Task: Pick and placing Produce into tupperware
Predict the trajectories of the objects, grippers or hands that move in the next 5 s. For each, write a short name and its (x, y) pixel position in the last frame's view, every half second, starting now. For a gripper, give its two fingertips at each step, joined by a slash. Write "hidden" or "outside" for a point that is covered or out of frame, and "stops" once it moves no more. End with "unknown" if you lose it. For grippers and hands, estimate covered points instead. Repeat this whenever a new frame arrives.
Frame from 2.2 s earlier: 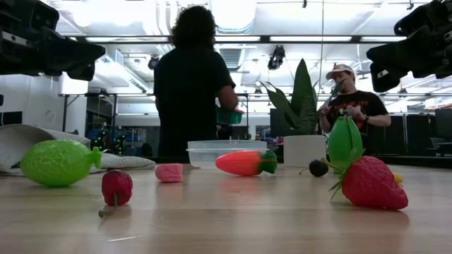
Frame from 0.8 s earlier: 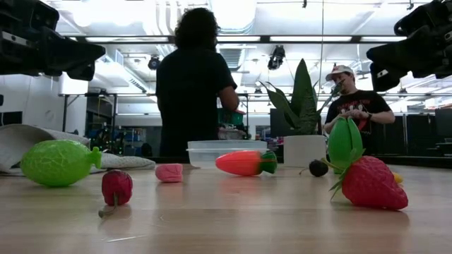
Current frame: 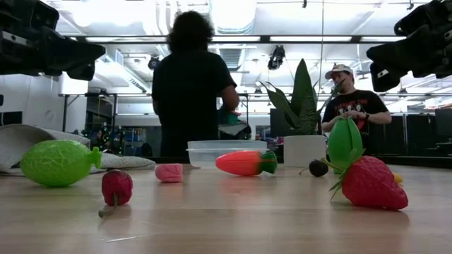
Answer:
robot's left gripper: (102, 54)/(102, 54) (102, 53)/(102, 53) (104, 41)/(100, 38) (100, 12)/outside (104, 5)/outside (114, 10)/outside (115, 11)/outside (117, 13)/(106, 1) (117, 14)/(106, 1) (117, 15)/(108, 3) (118, 17)/(108, 5)
robot's right gripper: (367, 54)/(367, 54) (367, 53)/(367, 53) (373, 48)/(361, 57) outside/(362, 5) outside (348, 8)/(332, 27) (345, 43)/(330, 57) (343, 76)/(331, 85) (343, 108)/(334, 114) (344, 117)/(335, 122) (346, 131)/(338, 134)

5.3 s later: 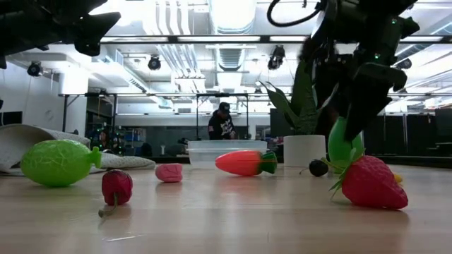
green ridged toy vegetable: (345, 145) (345, 145) (343, 145) (338, 145) (327, 133) (298, 104) (269, 74) (251, 67) (242, 93) (236, 119) (239, 125)
robot's right gripper: (346, 142)/(338, 144) (346, 155)/(338, 154) (339, 152)/(333, 153) (337, 152)/(331, 152) (336, 151)/(331, 152) (316, 132)/(313, 135) (269, 82)/(267, 86) (248, 68)/(251, 71) (230, 95)/(233, 96) (234, 126)/(236, 124) (234, 128)/(236, 127)

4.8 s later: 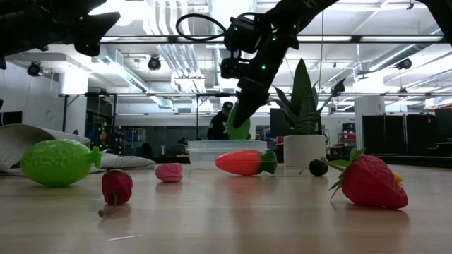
green ridged toy vegetable: (239, 123) (239, 128) (240, 134) (242, 142) stops
robot's right gripper: (235, 128)/(237, 127) (237, 133)/(238, 132) (234, 137)/(235, 137) (235, 149)/(236, 149) (229, 136)/(231, 137) (227, 77)/(228, 83) outside/(279, 14) outside/(337, 12) (413, 47)/(406, 64) outside outside

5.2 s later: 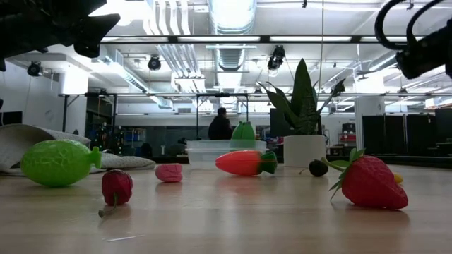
yellow toy lemon: hidden hidden hidden hidden hidden (383, 100) (290, 57) (242, 55) (217, 64) (210, 102) (208, 133)
robot's right gripper: outside outside outside outside outside (383, 104)/(381, 107) (272, 46)/(276, 49) (233, 52)/(237, 56) (211, 66)/(215, 67) (205, 105)/(208, 105) (206, 138)/(209, 136)

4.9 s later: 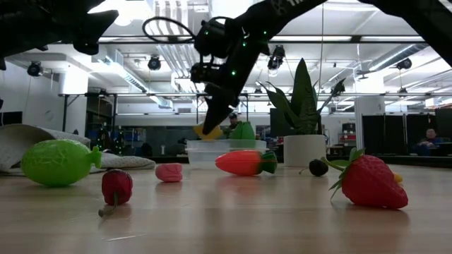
yellow toy lemon: (208, 132) (208, 138) (207, 143) (205, 149) (203, 154) stops
robot's right gripper: (205, 133)/(208, 132) (206, 141)/(208, 140) (204, 141)/(207, 140) (203, 115)/(206, 116) (263, 42)/(262, 52) (324, 29)/(322, 42) (361, 103)/(368, 106) (356, 152)/(367, 152) (365, 181)/(373, 174) (369, 185)/(375, 179) (372, 185)/(372, 183)

